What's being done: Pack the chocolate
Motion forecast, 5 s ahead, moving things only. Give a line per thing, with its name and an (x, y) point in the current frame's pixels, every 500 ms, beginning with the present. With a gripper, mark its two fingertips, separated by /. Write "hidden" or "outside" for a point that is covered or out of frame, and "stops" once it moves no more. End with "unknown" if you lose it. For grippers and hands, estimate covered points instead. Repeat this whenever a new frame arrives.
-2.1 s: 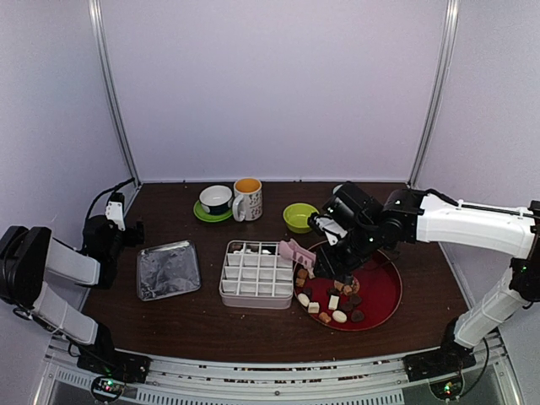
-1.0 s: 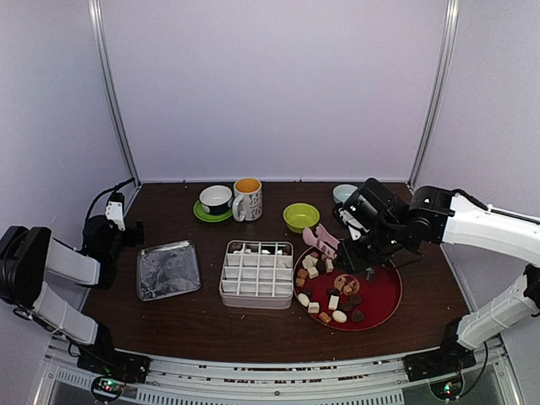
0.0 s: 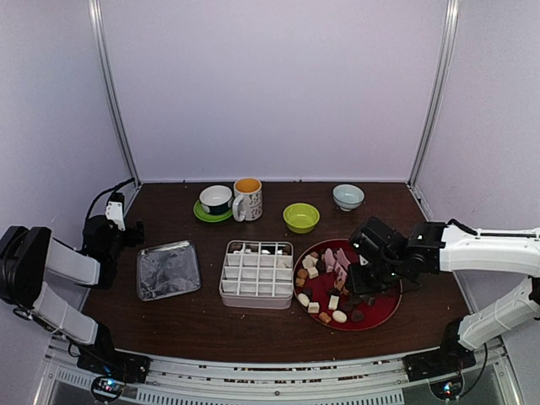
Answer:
pink-tipped tongs: (351, 277) (351, 278) (346, 276) (348, 278) (349, 280) (346, 281) (346, 283) (352, 270) (340, 265) (312, 264) (305, 272)
white chocolate cube: (329, 266) (329, 266) (329, 266) (329, 266) (329, 266) (329, 266) (330, 267) (327, 254) (309, 246) (276, 248) (266, 260)
robot's right gripper: (346, 286)/(358, 284) (346, 289)/(358, 287) (341, 287)/(353, 285) (343, 290)/(355, 287) (347, 291)/(359, 288) (344, 294)/(354, 291) (345, 293)/(354, 291) (350, 280)/(358, 278) (340, 275)/(347, 273) (309, 275)/(316, 272) (299, 283)/(308, 278)

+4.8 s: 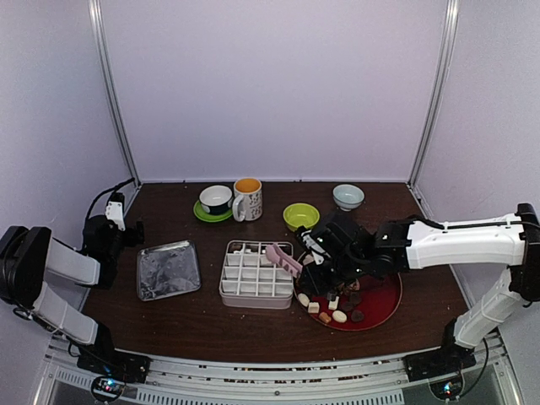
pink-tipped tongs: (304, 273) (306, 268) (323, 267) (339, 265) (352, 271) (367, 286) (374, 294) (375, 299) (376, 301) (373, 298) (368, 303)
robot's right gripper: (300, 283)/(308, 279) (299, 278)/(310, 274) (312, 268)/(322, 264) (338, 274)/(348, 271) (350, 283)/(360, 280) (367, 299)/(377, 295) (374, 305)/(385, 301) (378, 312)/(389, 308) (375, 312)/(387, 307) (373, 308)/(385, 304) (371, 310)/(383, 305)

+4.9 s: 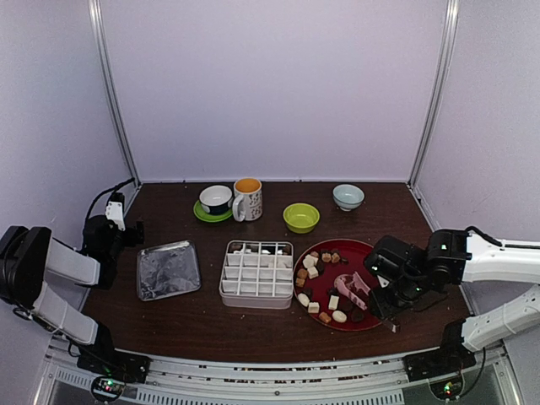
pink-tipped tongs: (369, 302) (367, 308) (366, 310) (367, 310) (372, 306) (374, 302) (373, 295) (372, 290) stops
robot's right gripper: (370, 310)/(383, 305) (363, 312)/(387, 301) (366, 322)/(384, 314) (364, 323)/(379, 317) (369, 319)/(380, 315) (372, 313)/(383, 309) (371, 298)/(382, 295) (368, 302)/(380, 300) (368, 304)/(387, 302) (370, 303)/(381, 302) (368, 296)/(378, 295)

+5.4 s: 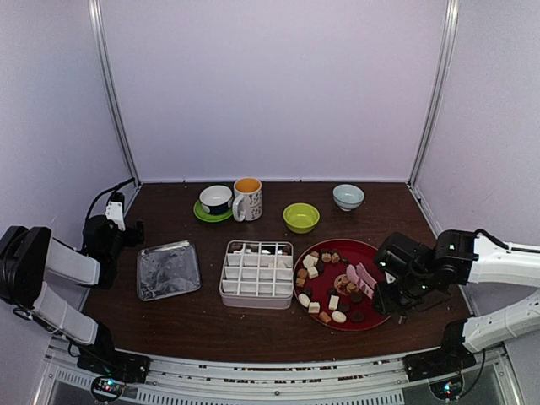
pink-tipped tongs: (377, 294) (380, 298) (376, 298) (373, 296) (372, 308) (371, 320) (372, 321) (373, 321) (374, 320) (374, 319) (375, 308)
robot's right gripper: (373, 307)/(385, 305) (377, 313)/(389, 309) (374, 315)/(386, 311) (371, 309)/(381, 306) (367, 312)/(382, 307) (364, 325)/(387, 316) (362, 339)/(381, 332) (361, 333)/(382, 326) (369, 335)/(395, 327) (371, 341)/(386, 336) (374, 327)/(384, 324)

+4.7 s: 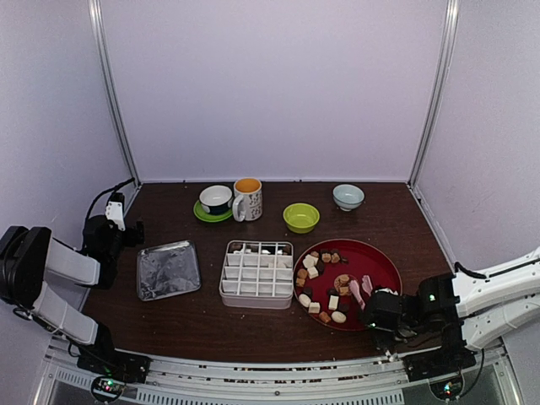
pink-tipped tongs: (375, 318) (375, 301) (370, 302) (368, 301) (366, 300) (363, 298) (349, 285) (326, 270) (298, 273) (277, 274) (288, 263)
robot's right gripper: (373, 338)/(384, 334) (374, 322)/(383, 319) (368, 318)/(379, 314) (368, 317)/(380, 312) (366, 313)/(378, 308) (363, 310)/(373, 306) (360, 301)/(368, 298) (321, 279)/(328, 275) (278, 284)/(286, 280) (276, 287)/(285, 282) (279, 285)/(290, 279)

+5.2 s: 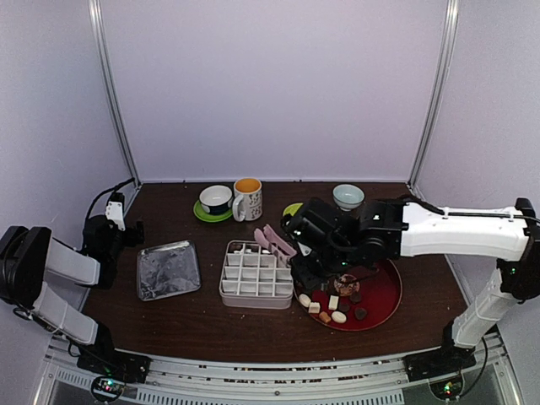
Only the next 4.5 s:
pink-tipped tongs: (293, 258) (344, 282) (367, 299) (368, 302) (366, 303) (365, 302) (355, 291) (332, 271) (264, 272) (256, 271)
robot's right gripper: (294, 274)/(304, 268) (352, 302)/(363, 296) (374, 316)/(386, 311) (372, 318)/(384, 313) (368, 318)/(379, 313) (368, 318)/(378, 313) (366, 303)/(375, 299) (331, 283)/(339, 279) (265, 284)/(272, 280) (257, 282)/(266, 278)

